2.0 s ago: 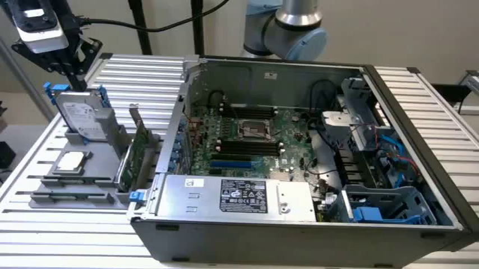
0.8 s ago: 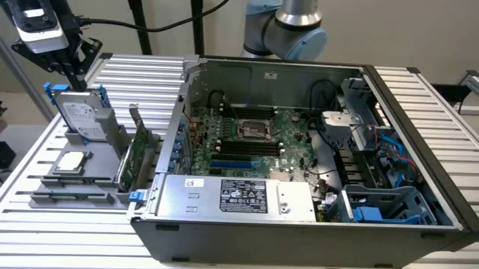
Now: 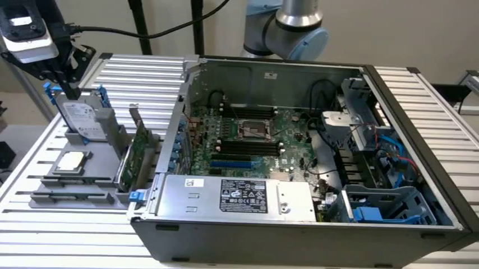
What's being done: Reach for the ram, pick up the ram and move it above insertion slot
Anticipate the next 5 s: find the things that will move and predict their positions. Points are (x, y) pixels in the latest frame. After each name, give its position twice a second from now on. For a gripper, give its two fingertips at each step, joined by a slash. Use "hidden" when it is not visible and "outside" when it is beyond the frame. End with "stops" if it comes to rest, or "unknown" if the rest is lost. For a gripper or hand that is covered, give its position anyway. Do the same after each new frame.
gripper: (75, 98)/(75, 98) (66, 107)/(66, 107) (56, 114)/(55, 114) (44, 121)/(44, 121) (36, 129)/(36, 129) stops

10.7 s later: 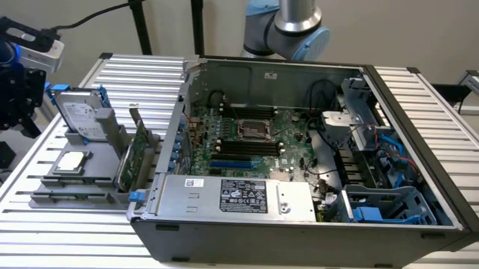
gripper: (34, 135)/(33, 135) (33, 136)/(33, 136) (33, 136)/(33, 136) (34, 135)/(34, 136) (39, 134)/(39, 134) (42, 132)/(39, 136) (45, 129)/(36, 141) (48, 131)/(38, 145) (51, 134)/(41, 149) (53, 138)/(43, 153) (55, 142)/(46, 157)

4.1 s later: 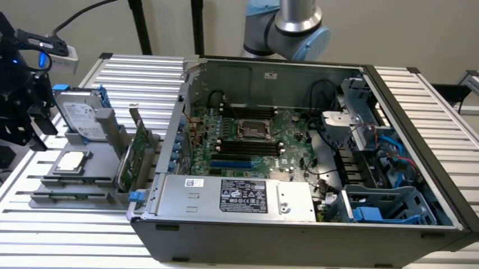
gripper: (51, 135)/(41, 150) (53, 139)/(44, 154) (55, 143)/(46, 158) (56, 148)/(47, 162) (58, 152)/(49, 167) (60, 155)/(51, 170) (62, 159)/(54, 173) (64, 162)/(56, 177) (66, 166)/(58, 180) (67, 169)/(59, 184) (68, 172)/(60, 187)

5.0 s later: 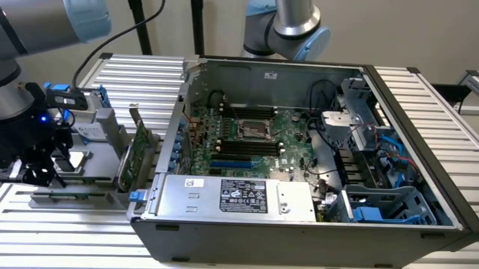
gripper: (68, 172)/(60, 187) (70, 177)/(61, 191) (71, 181)/(63, 195) (73, 184)/(64, 199) (74, 187)/(66, 202) (75, 189)/(67, 204) (76, 189)/(68, 204) (77, 189)/(69, 204) (77, 189)/(69, 203) (77, 191)/(71, 202) (76, 193)/(72, 200)

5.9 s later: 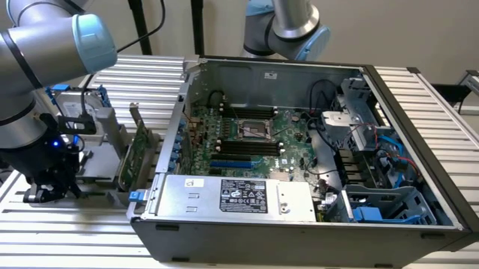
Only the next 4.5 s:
green RAM stick: (73, 197) (68, 192) (64, 188) (59, 183) (57, 177) (56, 169) (55, 161) (54, 153) (58, 144) (63, 136)
gripper: (75, 196)/(74, 197) (73, 194)/(72, 196) (70, 190)/(69, 191) (64, 183)/(63, 185) (59, 176)/(58, 178) (54, 169)/(53, 171) (54, 161)/(53, 163) (57, 152)/(56, 154) (62, 143)/(61, 145) (70, 133)/(69, 135)

